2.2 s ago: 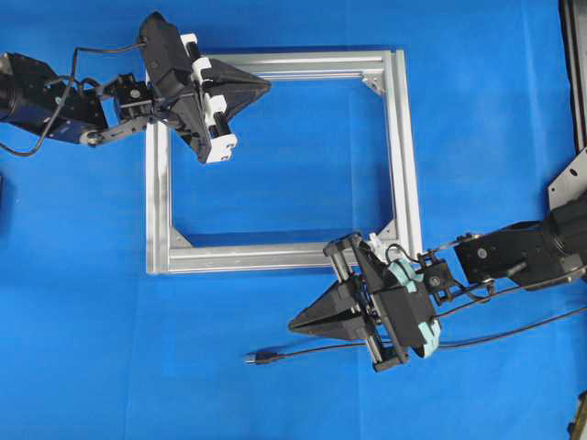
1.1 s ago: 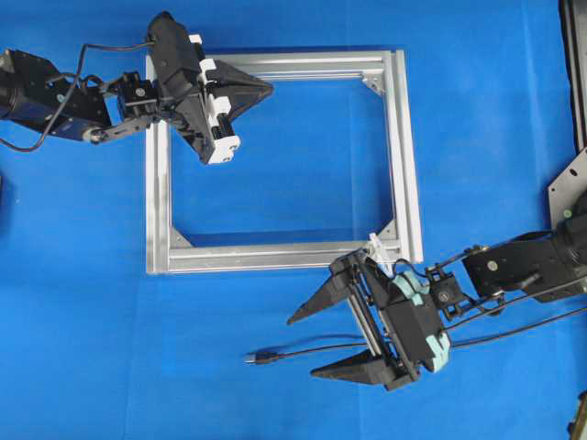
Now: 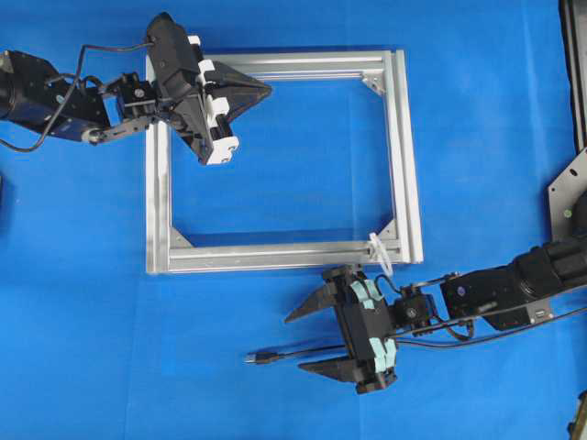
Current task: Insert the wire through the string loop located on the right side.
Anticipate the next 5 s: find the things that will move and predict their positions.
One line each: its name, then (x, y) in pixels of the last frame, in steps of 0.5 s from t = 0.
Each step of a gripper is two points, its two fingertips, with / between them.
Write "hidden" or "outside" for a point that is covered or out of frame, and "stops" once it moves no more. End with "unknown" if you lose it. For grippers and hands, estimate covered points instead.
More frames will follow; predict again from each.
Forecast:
black wire with USB plug: (413, 346) (413, 341) (413, 336) (413, 339) (414, 339) (414, 339) (438, 324) (464, 309) (489, 294) (492, 282) (490, 260)
robot's right gripper: (298, 369)/(288, 324) (295, 347)/(294, 345) (295, 350)/(294, 348) (300, 354)/(299, 352) (301, 354)/(301, 352) (301, 354)/(301, 352) (307, 355)/(306, 353) (384, 329)/(383, 327) (452, 310)/(451, 308) (456, 304)/(455, 302) (452, 263)/(451, 262)

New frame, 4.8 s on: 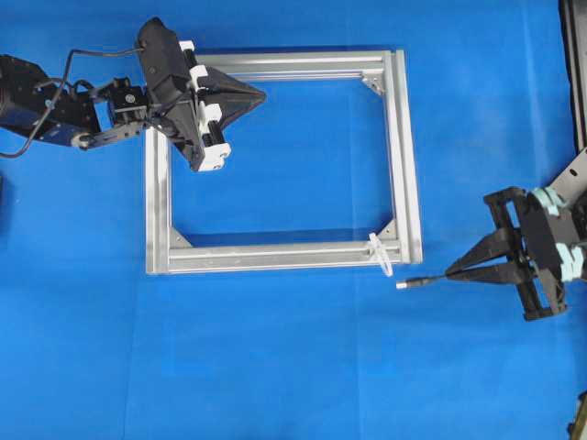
black wire with USB plug: (491, 268) (490, 246) (489, 244) (489, 244) (489, 244) (488, 244) (478, 245) (461, 251) stops
robot's left gripper: (261, 102)/(262, 106) (261, 103)/(263, 107) (262, 104)/(263, 108) (261, 104)/(263, 108) (261, 104)/(262, 108) (261, 104)/(263, 108) (262, 105)/(263, 109) (262, 105)/(263, 109) (263, 108)/(264, 112) (265, 195)/(265, 199) (250, 281)/(249, 285)
robot's right gripper: (452, 278)/(451, 276) (450, 252)/(450, 250) (450, 250)/(449, 248) (449, 250)/(449, 248) (449, 249)/(449, 248) (449, 250)/(449, 248) (427, 250)/(427, 248) (390, 254)/(390, 252) stops

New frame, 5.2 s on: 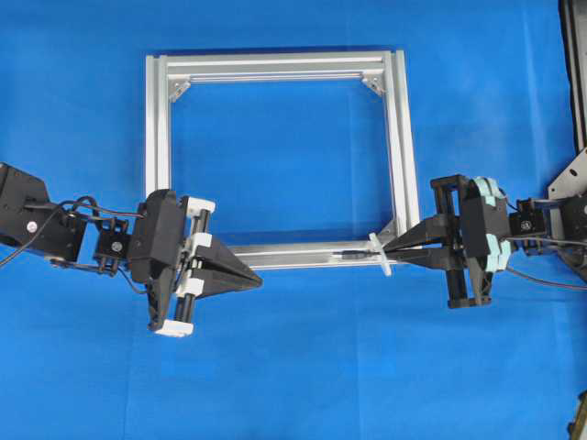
robot's left gripper: (252, 281)/(251, 286) (316, 280)/(316, 285) (355, 264)/(355, 269) (354, 258)/(352, 283) (356, 238)/(351, 303) (356, 236)/(352, 297) (354, 230)/(352, 290) (354, 233)/(351, 293) (354, 256)/(353, 271) stops
robot's right gripper: (386, 255)/(386, 253) (386, 255)/(386, 253) (386, 254)/(386, 253) (387, 255)/(386, 253) (386, 255)/(386, 253) (386, 255)/(386, 253) (386, 255)/(386, 253) (386, 254)/(386, 253) (386, 255)/(386, 253) (387, 256)/(387, 254) (391, 273)/(388, 232)

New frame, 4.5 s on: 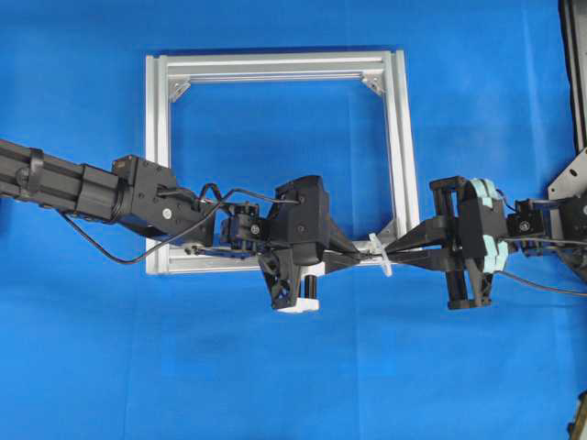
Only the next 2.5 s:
black wire with USB plug: (458, 256) (453, 259) (449, 262) (439, 264) (405, 265) (371, 266)
robot's left gripper: (354, 257)/(354, 267) (357, 259)/(356, 269) (357, 260)/(356, 269) (318, 258)/(317, 268) (227, 256)/(226, 265) (150, 245)/(148, 255)
robot's right gripper: (387, 256)/(387, 255) (391, 276)/(388, 230) stops

